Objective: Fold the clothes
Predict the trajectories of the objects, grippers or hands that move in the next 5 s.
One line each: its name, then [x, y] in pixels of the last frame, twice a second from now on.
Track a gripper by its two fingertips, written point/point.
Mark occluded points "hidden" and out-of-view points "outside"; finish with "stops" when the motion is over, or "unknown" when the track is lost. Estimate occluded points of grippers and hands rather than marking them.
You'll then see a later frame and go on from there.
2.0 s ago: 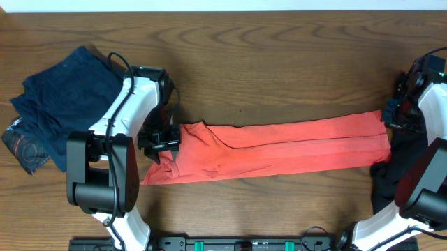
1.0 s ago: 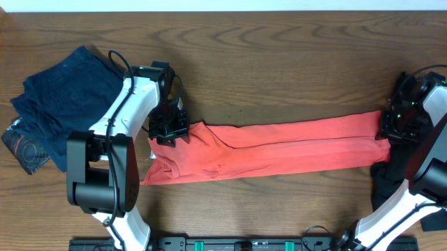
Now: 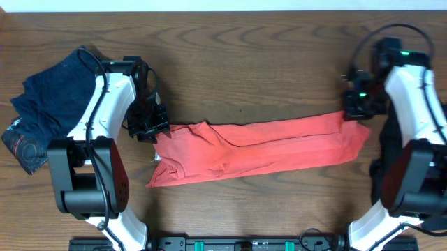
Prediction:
red t-shirt: [256, 150] [241, 151] [240, 150] [240, 150] [240, 150] [225, 145] [216, 140] [240, 143] [247, 143] stops
robot's left gripper: [158, 141]/[170, 137] [158, 141]/[170, 137] [158, 141]/[170, 137] [154, 152]/[177, 144] [165, 160]/[176, 157] [152, 143]/[153, 143] [175, 120]/[176, 120] [253, 132]/[254, 133] [265, 138]/[276, 141] [199, 94]/[211, 94] [202, 127]/[213, 126]
robot's right gripper: [341, 120]/[341, 120] [283, 132]/[284, 131] [270, 135]/[279, 130] [285, 127]/[299, 122] [290, 125]/[304, 121] [325, 116]/[340, 115] [358, 117]/[375, 118] [356, 118]/[372, 119] [353, 118]/[369, 119] [303, 119]/[313, 116] [251, 139]/[259, 133]

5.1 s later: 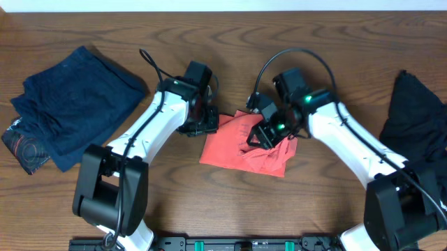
red t-shirt: [248, 143] [250, 146] [251, 148] [250, 148] [246, 147] [244, 147] [242, 149] [201, 117] [159, 86] [117, 54] [70, 78]
robot's left gripper: [206, 132]/[216, 131] [215, 139]/[227, 139] [210, 116]/[223, 115] [214, 118]/[227, 118] [205, 152]/[206, 152] [183, 143]/[205, 140] [210, 102]/[237, 110] [235, 121]/[247, 125] [232, 119]/[234, 119] [93, 39]/[95, 38] [42, 60]/[44, 59]
robot's right gripper: [247, 144]/[255, 137] [292, 170]/[299, 169] [292, 159]/[300, 158] [279, 165]/[289, 164] [279, 141]/[290, 140] [289, 117]/[306, 114] [298, 128]/[315, 127] [304, 132]/[322, 131] [304, 133]/[322, 132] [311, 130]/[330, 129] [311, 131]/[330, 130]

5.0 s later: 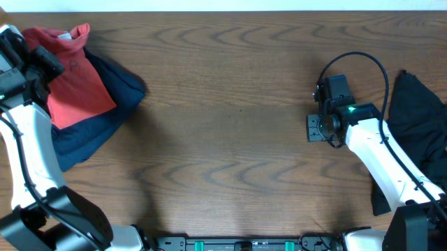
red t-shirt: [70, 78] [63, 85] [59, 89] stops
robot's left gripper: [42, 60]/[44, 59] outside/[21, 55] [30, 62]/[56, 41] [163, 84]/[194, 82] [149, 125]/[183, 125] [120, 124]/[163, 131] [113, 137]/[158, 145] [123, 168]/[164, 174] [125, 177]/[165, 183] stops
robot's right gripper: [311, 131]/[330, 130] [311, 133]/[331, 132] [299, 122]/[332, 122] [288, 79]/[321, 78] [311, 108]/[349, 106] [331, 148]/[373, 149] [330, 176]/[370, 177] [343, 175]/[385, 180] [342, 135]/[386, 137] [332, 139]/[373, 140] [332, 139]/[373, 140]

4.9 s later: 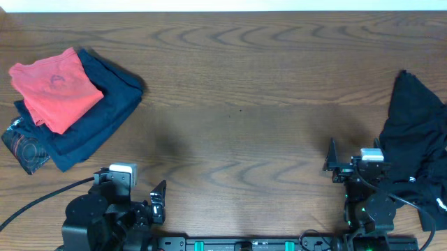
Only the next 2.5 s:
robot's left gripper: [125, 177]/[165, 183] [125, 178]/[165, 184] [114, 177]/[154, 176] [119, 141]/[156, 140] stops

